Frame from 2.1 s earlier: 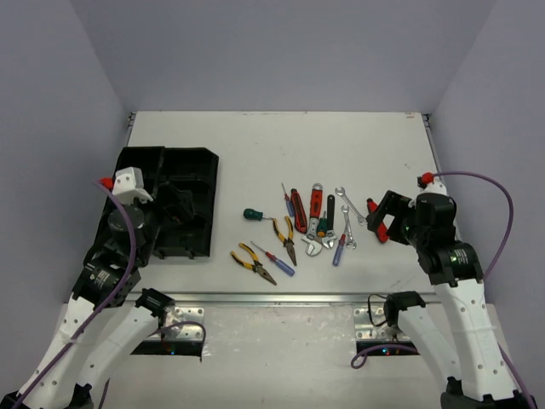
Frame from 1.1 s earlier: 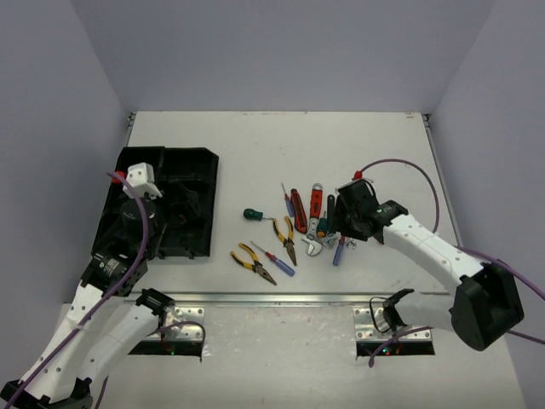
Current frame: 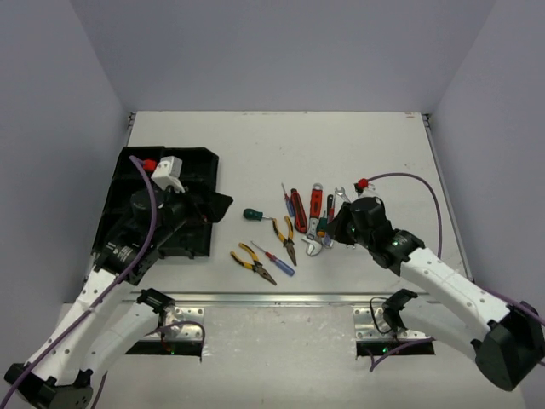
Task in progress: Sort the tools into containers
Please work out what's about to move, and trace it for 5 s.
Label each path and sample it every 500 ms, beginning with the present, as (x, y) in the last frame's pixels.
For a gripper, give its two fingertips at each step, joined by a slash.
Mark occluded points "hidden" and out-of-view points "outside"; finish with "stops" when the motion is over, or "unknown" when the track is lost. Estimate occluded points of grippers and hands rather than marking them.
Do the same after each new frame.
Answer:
blue and red screwdriver: (330, 227) (295, 236) (279, 225) (267, 201) hidden (141, 163) (145, 170) stops
long blue and red screwdriver: (275, 260) (275, 260) (275, 260) (275, 260) (275, 260) (275, 260) (275, 260) (275, 260) (278, 256) (275, 249) (270, 241)
robot's left gripper: (204, 199)/(230, 200) (276, 208)/(287, 214) (285, 209)/(285, 209) (183, 155)/(183, 155) (110, 124)/(110, 124) (116, 161)/(134, 143) (116, 169)/(136, 143) (151, 202)/(179, 189) (164, 199)/(191, 191) (239, 222)/(251, 223) (262, 216)/(262, 216)
robot's right gripper: (326, 229)/(329, 230) (289, 240)/(290, 239) (284, 241)/(285, 240) (314, 217)/(338, 216) (318, 227)/(343, 226) (313, 233)/(339, 233) (297, 219)/(316, 221) (267, 261)/(277, 252) (271, 259)/(271, 258) (266, 241)/(268, 239) (261, 241)/(263, 239)

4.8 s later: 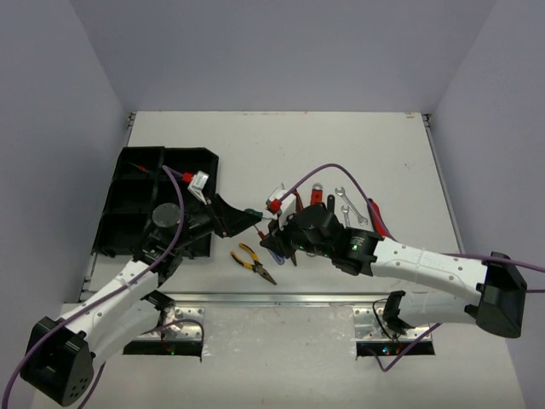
long blue and red screwdriver: (270, 245) (270, 236) (168, 164) (125, 139) (137, 160) (140, 165) stops
small blue and red screwdriver: (288, 201) hidden (288, 201) (288, 201) (288, 201) (288, 201) (288, 201) (276, 198) (262, 193) (254, 183) (171, 145)
robot's left gripper: (251, 215)/(259, 218) (260, 205)/(260, 205) (117, 133)/(117, 133) (113, 146)/(113, 146) (124, 164)/(144, 144) (148, 176)/(174, 161) (157, 202)/(184, 190) (195, 193)/(215, 185) (248, 181)/(258, 178) (257, 175)/(257, 175) (137, 131)/(137, 131)
robot's right gripper: (262, 241)/(264, 239) (256, 242)/(278, 221) (302, 226)/(330, 214) (309, 233)/(337, 222) (296, 227)/(324, 221) (277, 195)/(287, 193) (286, 203)/(291, 202) (286, 196)/(286, 196) (262, 202)/(263, 201) (254, 205)/(266, 196) (297, 208)/(324, 201)

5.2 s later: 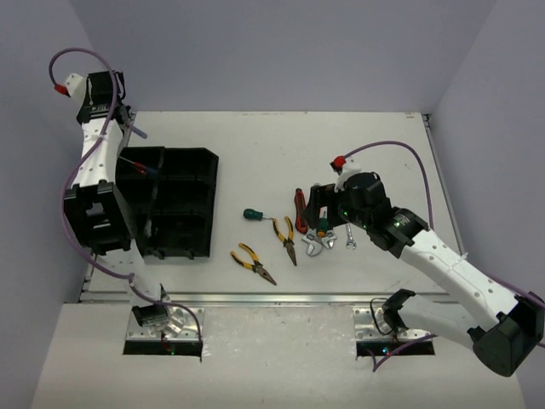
small blue and red screwdriver: (130, 127) (145, 167) (144, 169) hidden hidden hidden hidden hidden (144, 169) hidden hidden
stubby green screwdriver with orange cap: (323, 226) (323, 226) (323, 226) (323, 226) (323, 226) (321, 225) (304, 223) (287, 220) (272, 216) (239, 195) (206, 174)
robot's left gripper: (113, 122)/(113, 122) (125, 159)/(134, 151) (114, 152)/(138, 128) (160, 201)/(190, 193) (163, 200)/(194, 195) (166, 201)/(197, 196) (211, 200)/(233, 197) (262, 199)/(274, 199) (279, 205)/(281, 205) (246, 170)/(250, 169) (179, 146)/(182, 143)
robot's right gripper: (303, 213)/(330, 206) (303, 214)/(330, 208) (301, 214)/(330, 212) (313, 213)/(336, 212) (319, 223)/(335, 224) (320, 230)/(329, 230) (310, 225)/(318, 224) (278, 227)/(284, 223) (273, 227)/(278, 222) (272, 226)/(293, 214) (294, 220)/(319, 212)

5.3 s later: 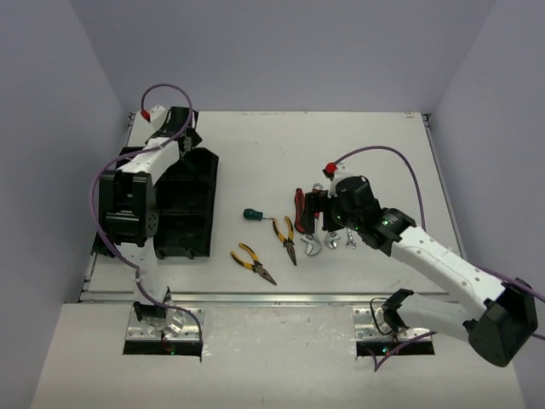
stubby green screwdriver: (255, 215) (255, 215) (252, 214) (251, 203) (255, 207) (256, 207) (236, 184) (195, 160) (191, 168) (197, 171) (197, 171)
robot's left gripper: (167, 159)/(186, 147) (156, 152)/(180, 132) (170, 186)/(197, 176) (222, 205)/(237, 199) (250, 195)/(258, 193) (254, 193)/(260, 192) (253, 185)/(257, 184) (173, 147)/(178, 141) (162, 168)/(180, 147) (184, 166)/(211, 156) (184, 202)/(213, 200)
robot's right gripper: (299, 221)/(326, 215) (263, 209)/(282, 197) (251, 218)/(254, 214) (251, 209)/(254, 205) (253, 214)/(255, 210) (254, 209)/(257, 206) (245, 206)/(265, 193) (303, 204)/(331, 202) (313, 211)/(342, 210) (318, 210)/(342, 210) (301, 197)/(319, 197)

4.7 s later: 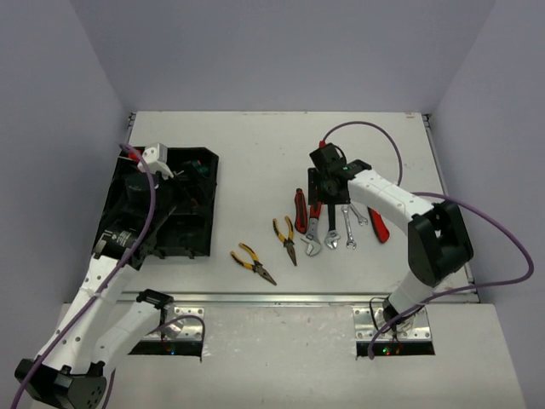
red and black utility knife: (301, 211) (301, 211) (301, 211) (298, 209) (279, 220) (270, 222) (272, 216) hidden (125, 190) (129, 198) hidden
robot's left gripper: (182, 188)/(211, 184) (186, 202)/(215, 201) (187, 202)/(216, 201) (217, 206)/(237, 204) (246, 196)/(258, 197) (267, 204)/(269, 205) (229, 164)/(231, 163) (100, 163)/(101, 160) (104, 186)/(107, 182) (113, 187)/(133, 163) (153, 186)/(180, 175)
robot's right gripper: (315, 202)/(335, 202) (291, 200)/(308, 199) (296, 206)/(303, 206) (292, 198)/(299, 196) (268, 218)/(274, 214) (260, 219)/(266, 215) (267, 218)/(294, 203) (301, 223)/(329, 213) (296, 228)/(324, 218) (319, 205)/(350, 202) (371, 216)/(400, 218)

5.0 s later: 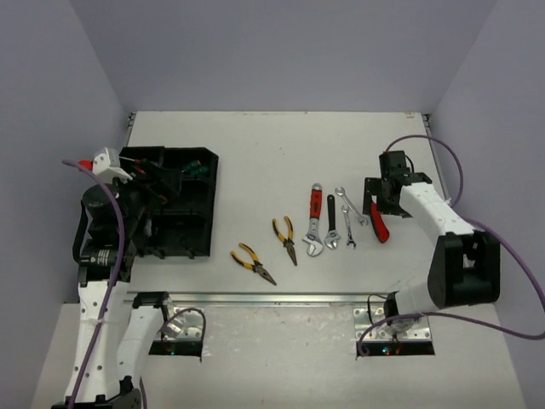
red utility knife: (377, 221) (375, 220) (345, 218) (282, 218) (266, 215) (153, 191) (127, 193) (126, 191) (121, 190) stops
robot's left gripper: (150, 184)/(177, 173) (168, 198)/(195, 191) (226, 199)/(243, 196) (265, 200)/(275, 198) (259, 187)/(261, 186) (99, 171)/(100, 169) (106, 198)/(123, 179) (110, 170)/(133, 146) (159, 198)/(189, 189) (161, 196)/(191, 189) (163, 197)/(193, 191)
robot's right gripper: (371, 213)/(401, 215) (376, 230)/(381, 230) (336, 210)/(344, 209) (275, 232)/(281, 227) (269, 228)/(293, 212) (316, 211)/(347, 202) (316, 220)/(345, 210) (310, 218)/(340, 214) (310, 210)/(336, 209) (310, 220)/(327, 218) (276, 230)/(286, 225)

